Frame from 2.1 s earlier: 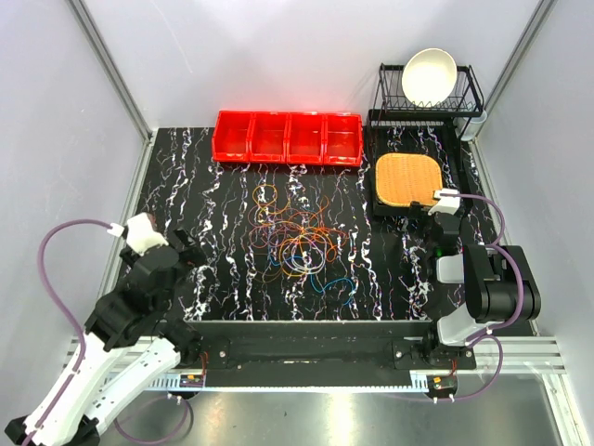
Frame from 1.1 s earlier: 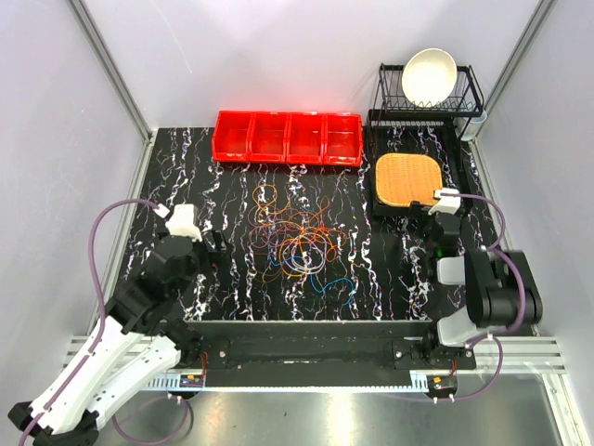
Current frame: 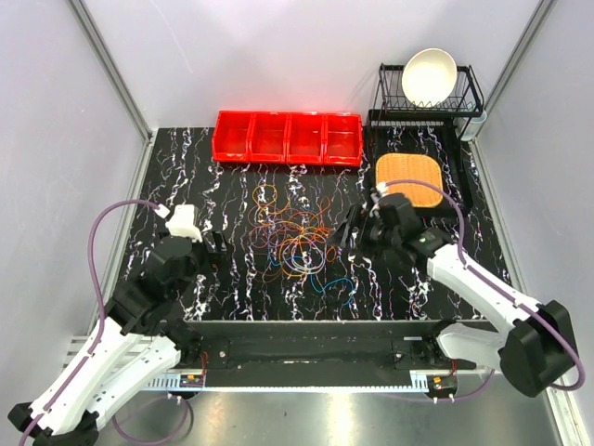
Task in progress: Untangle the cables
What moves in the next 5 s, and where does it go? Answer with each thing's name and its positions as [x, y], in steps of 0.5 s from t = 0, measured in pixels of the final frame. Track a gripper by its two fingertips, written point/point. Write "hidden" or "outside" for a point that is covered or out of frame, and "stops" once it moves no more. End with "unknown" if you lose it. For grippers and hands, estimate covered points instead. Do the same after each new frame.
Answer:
blue cable: [311, 270] [311, 270] [311, 270] [311, 270] [303, 247] [288, 208] [290, 216] [291, 209] [293, 193] [289, 177] [320, 145]
robot's left gripper: [198, 246]/[232, 246] [197, 246]/[230, 245] [196, 246]/[230, 245] [196, 245]/[230, 245] [196, 246]/[230, 245] [220, 237]/[250, 239] [245, 219]/[272, 225] [262, 217]/[290, 224] [280, 213]/[294, 214] [276, 208]/[291, 210] [208, 239]/[243, 241]
robot's right gripper: [328, 243]/[349, 251] [319, 283]/[336, 281] [314, 287]/[328, 283] [311, 288]/[320, 284] [308, 276]/[308, 276] [279, 201]/[279, 201] [274, 211]/[274, 211] [273, 202]/[273, 202] [292, 171]/[292, 171] [291, 174]/[291, 174] [320, 95]/[320, 95]

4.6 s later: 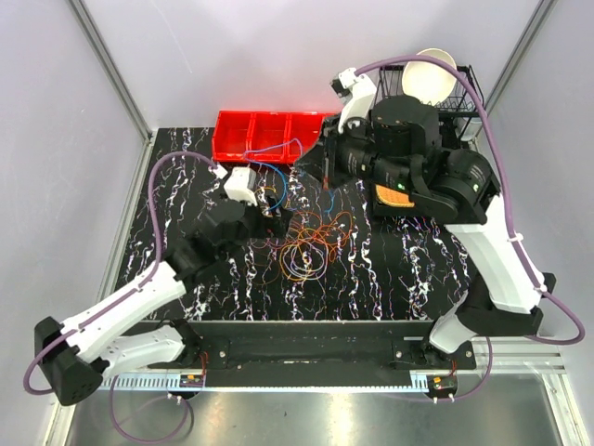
blue cable: [287, 172] [335, 133] [346, 121] [341, 117] [347, 106] [346, 115] [348, 115] [354, 93] [353, 77] [348, 95] [342, 122]
robot's left gripper: [260, 210]/[290, 212] [199, 246]/[235, 247] [181, 248]/[215, 244] [196, 252]/[230, 250] [178, 249]/[213, 244] [183, 249]/[219, 244] [180, 249]/[216, 244] stops
robot's right gripper: [297, 161]/[297, 161] [334, 87]/[334, 87] [344, 82]/[344, 82] [341, 71]/[341, 71] [345, 60]/[345, 60] [346, 77]/[346, 77] [349, 68]/[349, 68] [356, 38]/[356, 38] [358, 25]/[358, 25] [348, 58]/[348, 58] [344, 93]/[344, 93]

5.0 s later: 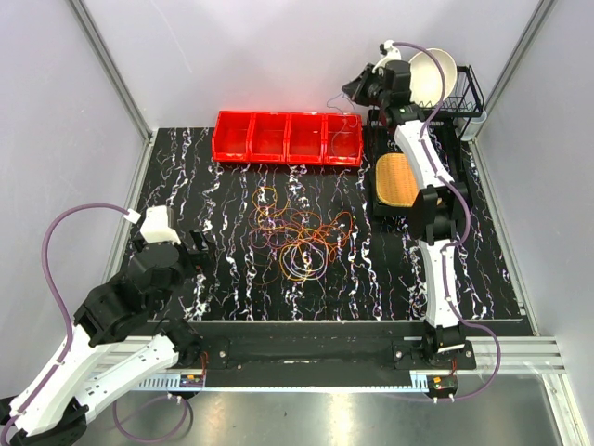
blue cable: [343, 122] [340, 130] [349, 131] [349, 135] [343, 141] stops
robot's left gripper: [178, 249]/[213, 244] [178, 249]/[214, 244] [178, 249]/[213, 243] [178, 248]/[214, 242] [178, 248]/[213, 242] [178, 248]/[213, 242] [178, 248]/[214, 242] [178, 248]/[214, 242] [178, 252]/[214, 245] [226, 246]/[256, 242] [244, 248]/[270, 246]
robot's right gripper: [344, 90]/[344, 90] [339, 118]/[339, 118] [355, 110]/[355, 110] [352, 102]/[352, 102] [344, 122]/[344, 122] [335, 122]/[335, 122] [332, 117]/[332, 117] [327, 128]/[347, 132] [333, 124]/[361, 131] [348, 198]/[374, 207] [341, 222]/[366, 230]

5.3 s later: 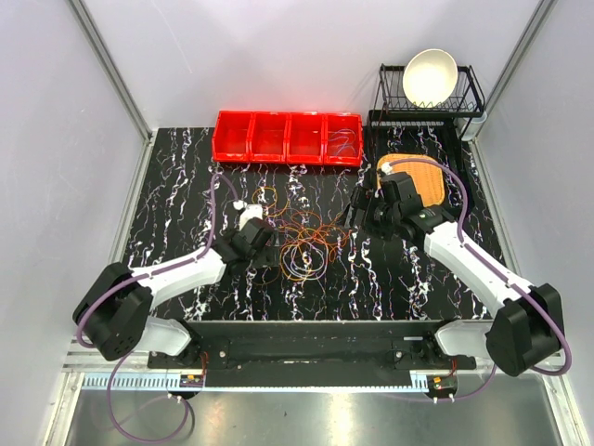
brown cable: [278, 252] [278, 252] [273, 243] [256, 213] [247, 185] [234, 153] [223, 128] [218, 123] [225, 121] [234, 121] [259, 145]
robot's left gripper: [245, 256]/[273, 255] [257, 263]/[264, 263] [264, 238]/[264, 238] [232, 151]/[232, 151] [213, 130]/[213, 130] [178, 27]/[178, 27] [191, 36]/[191, 36] [189, 34]/[189, 34] [205, 36]/[205, 36] [218, 39]/[218, 39] [235, 80]/[235, 80]
robot's right gripper: [338, 224]/[362, 232] [336, 228]/[361, 235] [333, 232]/[358, 239] [331, 230]/[356, 236] [333, 239]/[357, 245] [329, 242]/[353, 247] [315, 230]/[335, 231] [274, 212]/[292, 209] [267, 213]/[283, 210] [281, 210]/[281, 210] [302, 122]/[302, 122]

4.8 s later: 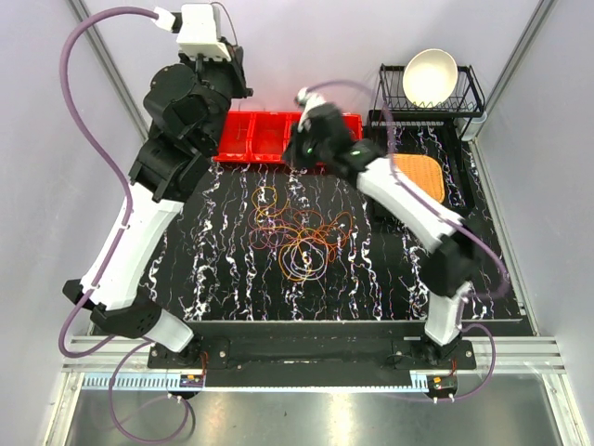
brown cable: [247, 119] [281, 191] [296, 226] [295, 248] [290, 266] [283, 278] [281, 281] [280, 282] [277, 284] stops
robot's left gripper: [236, 47]/[236, 47] [262, 170]/[262, 170] [291, 220]/[291, 220] [290, 223]/[290, 223] [279, 270]/[279, 270] [279, 280]/[280, 280] [279, 277]/[285, 278] [277, 281]/[290, 282] [268, 275]/[285, 277] [264, 283]/[282, 284] [272, 284]/[285, 286]
robot's right gripper: [284, 159]/[284, 159] [312, 157]/[312, 157] [312, 200]/[312, 200] [309, 208]/[309, 208] [301, 265]/[301, 265] [302, 270]/[302, 270] [301, 272]/[301, 272] [295, 270]/[295, 270] [288, 275]/[288, 275] [283, 270]/[283, 270] [282, 270]/[282, 270]

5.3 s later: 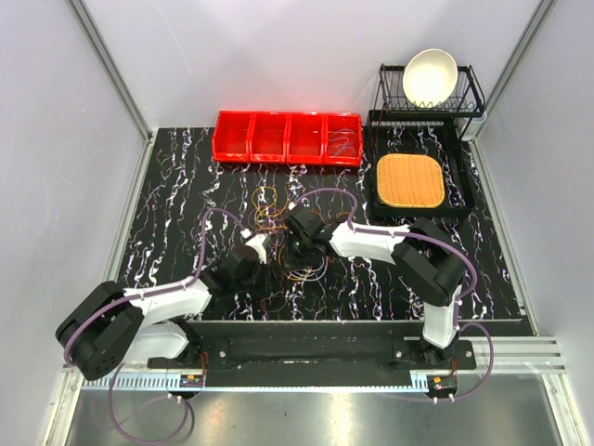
brown cable: [276, 285] [270, 270] [256, 227] [249, 167] [256, 106] [265, 94] [273, 117] [269, 125] [267, 133] [267, 137] [267, 139]
robot's left gripper: [280, 287]/[281, 287] [272, 272]/[272, 272] [251, 207]/[251, 207] [249, 140]/[249, 140] [252, 77]/[252, 77] [261, 68]/[261, 68] [277, 100]/[277, 100] [264, 105]/[264, 105] [260, 119]/[260, 119] [265, 127]/[277, 121] [246, 107]/[267, 98]
robot's right gripper: [283, 270]/[283, 270] [280, 264]/[293, 265] [305, 231]/[331, 234] [321, 255]/[347, 257] [313, 256]/[339, 258] [312, 258]/[337, 259] [310, 259]/[335, 260] [310, 261]/[335, 262] stops

